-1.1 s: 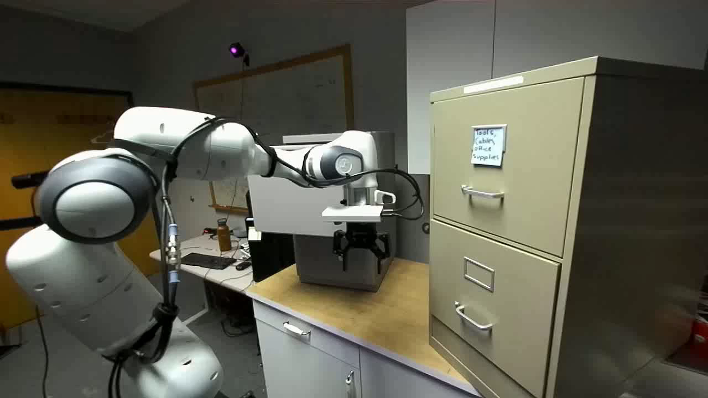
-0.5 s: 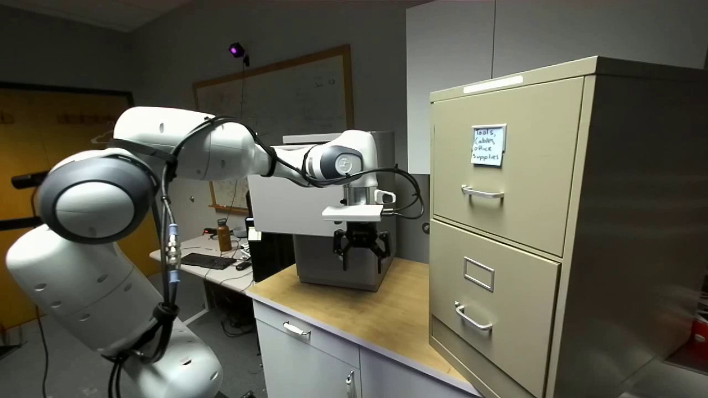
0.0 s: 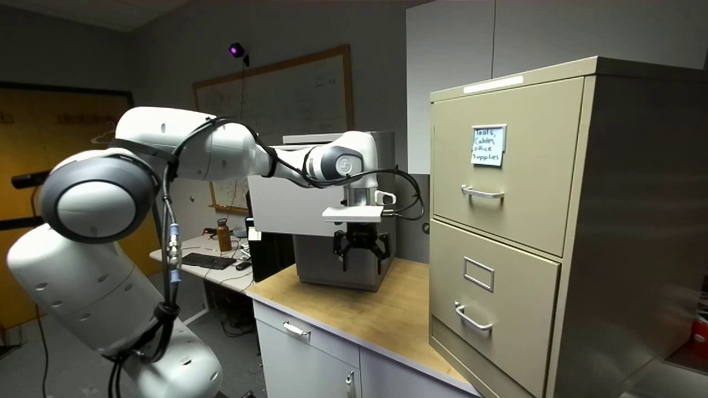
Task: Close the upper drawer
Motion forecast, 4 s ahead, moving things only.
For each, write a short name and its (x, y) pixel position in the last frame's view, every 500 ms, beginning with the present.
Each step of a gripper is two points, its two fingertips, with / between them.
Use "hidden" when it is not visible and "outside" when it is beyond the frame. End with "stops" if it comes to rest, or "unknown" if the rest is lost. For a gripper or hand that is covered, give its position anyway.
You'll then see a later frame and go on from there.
grey metal drawer: (304, 193) (304, 193) (304, 193) (304, 193) (307, 192) (311, 189) (317, 186) (325, 182) (330, 180)
gripper: (379, 273)/(348, 270) (378, 264)/(346, 264) (358, 231)/(339, 233) (331, 201)/(329, 201) (311, 181)/(310, 182) (307, 175)/(306, 175) (312, 173)/(311, 173) (315, 170)/(315, 170) (316, 169)/(316, 169)

